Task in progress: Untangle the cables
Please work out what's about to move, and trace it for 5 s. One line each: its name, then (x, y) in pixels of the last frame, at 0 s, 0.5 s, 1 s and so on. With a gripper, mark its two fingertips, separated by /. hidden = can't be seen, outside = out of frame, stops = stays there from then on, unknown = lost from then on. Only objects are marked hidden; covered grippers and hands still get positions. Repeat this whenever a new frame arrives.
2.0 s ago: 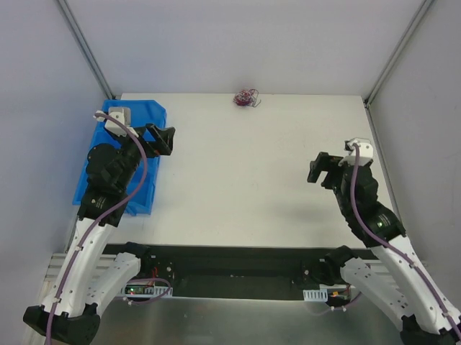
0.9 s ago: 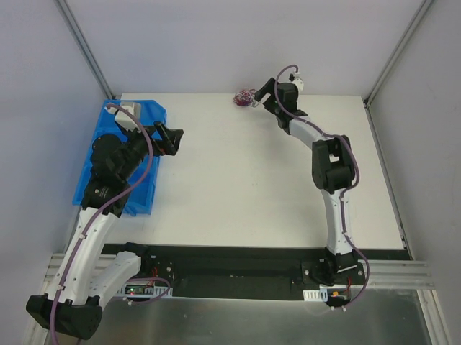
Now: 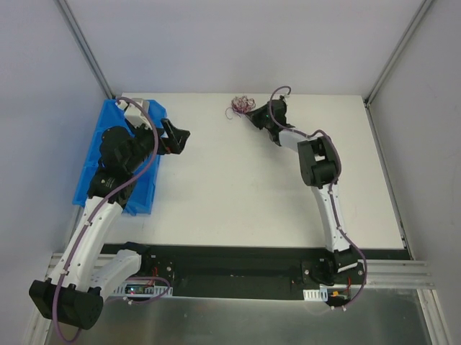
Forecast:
red cable: (243, 103) (246, 132) (250, 160) (253, 185) (252, 185) (252, 185) (251, 185) (250, 183) (246, 177) (250, 173) (233, 193)
purple cable: (239, 107) (243, 136) (247, 164) (250, 190) (249, 190) (249, 190) (249, 190) (248, 187) (244, 178) (244, 175) (224, 177)
purple cable: (242, 105) (246, 134) (251, 162) (254, 188) (253, 188) (253, 188) (252, 187) (251, 186) (250, 181) (252, 177) (231, 194)
dark brown cable: (243, 103) (247, 132) (251, 160) (254, 185) (254, 185) (253, 185) (253, 185) (251, 183) (248, 178) (251, 173) (231, 194)
robot's left gripper: (164, 129)/(188, 131) (200, 142)/(217, 140) (223, 168)/(236, 166) (237, 192)/(245, 190) (241, 194)/(246, 193) (236, 191)/(242, 190) (240, 196)/(244, 196) (242, 190)/(242, 190) (241, 177)/(242, 177) (243, 185)/(243, 185) (212, 157)/(213, 157)
robot's right gripper: (248, 113)/(248, 113) (250, 173)/(250, 173) (257, 188)/(265, 188) (261, 187)/(278, 186) (257, 189)/(272, 190) (253, 190)/(268, 190) (251, 192)/(266, 192) (251, 191)/(263, 193) (238, 182)/(249, 184) (243, 178)/(246, 178) (270, 178)/(271, 179)

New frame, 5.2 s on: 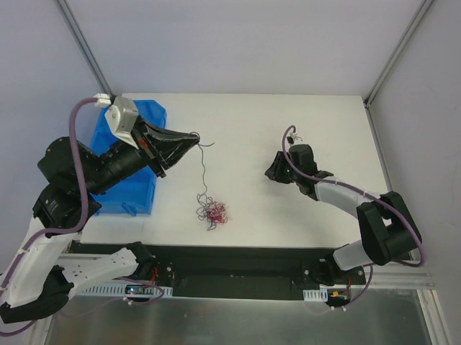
red cable: (217, 213) (210, 221) (212, 219) (217, 218) (221, 222) (227, 223) (238, 214) (243, 208) stops
purple cable: (205, 181) (217, 173) (215, 159) (216, 144) (216, 131) (198, 122) (166, 104) (174, 127) (201, 161) (194, 171) (187, 180)
purple cable: (210, 212) (207, 213) (208, 207) (218, 202) (225, 200) (233, 196) (261, 185) (272, 182) (275, 188) (273, 189) (271, 191)
dark brown cable: (212, 215) (197, 223) (195, 224) (197, 223) (201, 220) (206, 219) (214, 215) (221, 208) (223, 203) stops
robot's left gripper: (201, 136)/(201, 136) (229, 129)/(229, 130) (219, 113)/(220, 114) (218, 76)/(219, 77) (213, 60)/(214, 61) (215, 60)/(215, 60) (150, 62)/(151, 62) (206, 123)/(207, 124) (202, 146)/(203, 146) (211, 166)/(211, 166) (204, 176)/(218, 173)
robot's right gripper: (266, 173)/(272, 174) (225, 197)/(235, 181) (201, 182)/(210, 172) (204, 186)/(211, 181) (231, 193)/(245, 181) (205, 198)/(213, 187) (258, 173)/(258, 173) (279, 172)/(279, 172) (284, 178)/(284, 178) (281, 180)/(281, 180) (279, 179)/(279, 179)

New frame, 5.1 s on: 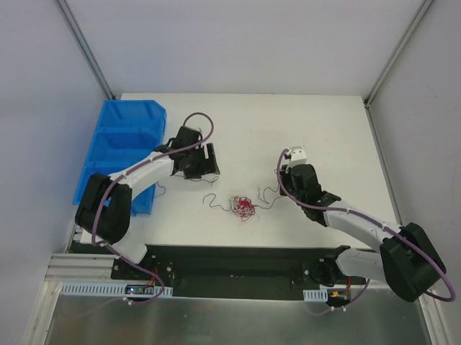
purple cable: (186, 181) (186, 181) (186, 181) (186, 181) (186, 181) (186, 180) (189, 175) (189, 175) (189, 178) (194, 171) (171, 137)
robot's left gripper: (202, 176)/(218, 172) (173, 181)/(197, 173) (162, 189)/(185, 181) (168, 187)/(190, 178) (162, 189)/(184, 179) (165, 187)/(187, 177) (173, 177)/(192, 165) (175, 178)/(193, 167) (185, 174)/(186, 174) (184, 166)/(184, 165) (161, 126)/(162, 125)

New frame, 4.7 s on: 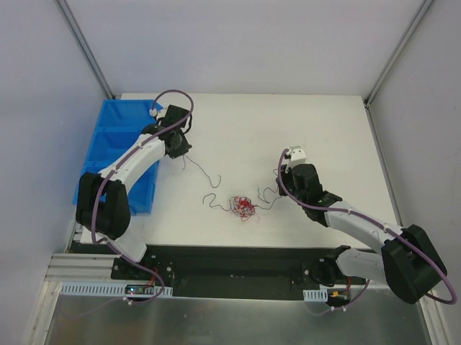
red cable: (244, 208) (244, 208) (244, 208) (244, 208) (244, 208) (244, 208) (244, 208) (244, 208) (244, 208) (247, 210) (253, 211)
purple cable: (197, 165) (153, 118) (144, 117) (134, 113) (122, 104) (131, 111) (132, 118) stops
purple cable: (271, 191) (271, 191) (270, 193) (270, 193) (270, 193) (270, 193) (270, 193) (268, 193) (265, 192) (266, 182) (270, 180)
dark brown cable: (223, 203) (223, 203) (223, 203) (223, 203) (223, 203) (223, 203) (223, 203) (223, 203) (223, 203) (224, 203) (234, 203)
robot's left gripper: (181, 153)/(182, 152) (149, 110)/(150, 110) (125, 97)/(126, 97) (113, 84)/(114, 83) (109, 77)/(110, 77) (131, 102)/(132, 102) (132, 119)/(137, 114) (134, 121)/(149, 105) (229, 177)/(243, 179) (256, 175)/(265, 183) (272, 186)/(276, 195)
robot's right gripper: (277, 179)/(277, 179) (277, 179)/(277, 179) (277, 181)/(277, 181) (277, 181)/(277, 181) (276, 181)/(276, 181) (276, 181)/(276, 181) (276, 181)/(276, 181) (272, 182)/(272, 182) (265, 180)/(265, 180) (261, 170)/(261, 170) (263, 169)/(263, 169)

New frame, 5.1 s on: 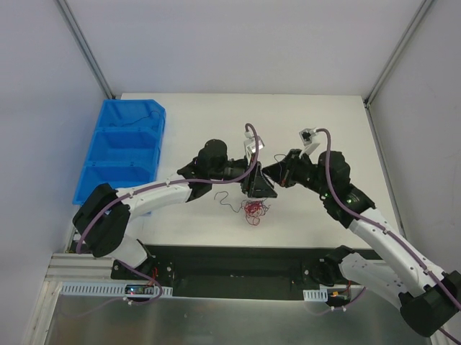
red cable: (254, 211) (260, 209) (256, 199) (256, 194) (225, 182) (244, 178) (262, 175) (277, 172) stops
purple cable: (270, 180) (269, 177) (261, 181) (259, 175) (246, 162) (253, 140) (261, 118) (254, 100) (177, 104) (153, 109) (144, 95)
dark brown cable: (236, 203) (242, 204) (240, 198) (244, 195) (212, 189) (229, 179) (247, 170) (261, 162) stops
robot's left gripper: (274, 187)/(277, 193) (271, 181)/(271, 181) (269, 166)/(269, 166) (257, 155)/(258, 156) (242, 147)/(243, 147) (254, 135)/(254, 135) (252, 73)/(253, 73) (244, 80)/(244, 81) (161, 89)/(162, 89) (147, 101)/(147, 101) (137, 77)/(137, 77)
robot's right gripper: (263, 169)/(263, 169) (273, 180)/(283, 177) (249, 195)/(263, 188) (261, 188)/(279, 183) (272, 195)/(290, 186) (254, 179)/(258, 179) (279, 176)/(279, 176) (292, 184)/(292, 184) (289, 186)/(289, 186) (287, 187)/(287, 187) (285, 188)/(285, 188)

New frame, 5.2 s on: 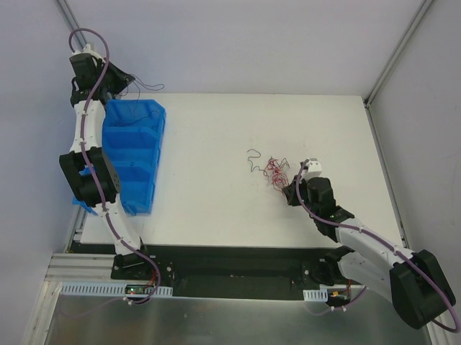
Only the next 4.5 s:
red cable: (277, 174) (277, 174) (277, 173) (277, 176) (277, 176) (276, 175) (274, 180) (271, 184) (275, 182) (287, 176)
purple cable: (140, 88) (143, 111) (146, 117) (146, 117) (146, 117) (146, 117) (146, 117) (146, 117) (146, 117) hidden
dark brown cable: (261, 162) (261, 162) (261, 162) (261, 162) (261, 162) (261, 168) (261, 183) (257, 186) (250, 169) (237, 149)
robot's left gripper: (132, 78)/(133, 77) (126, 108)/(138, 97) (138, 113)/(149, 100) (221, 156)/(234, 152) (251, 166)/(263, 163) (260, 166)/(261, 166) (263, 184)/(264, 184) (259, 188)/(260, 188) (240, 141)/(240, 141) (200, 121)/(201, 121)
robot's right gripper: (284, 189)/(284, 189) (284, 189)/(284, 189) (286, 187)/(286, 187) (295, 184)/(304, 184) (292, 188)/(301, 188) (285, 191)/(301, 191) (275, 189)/(293, 189) (270, 181)/(279, 182) (283, 182)/(283, 182) (297, 179)/(297, 179)

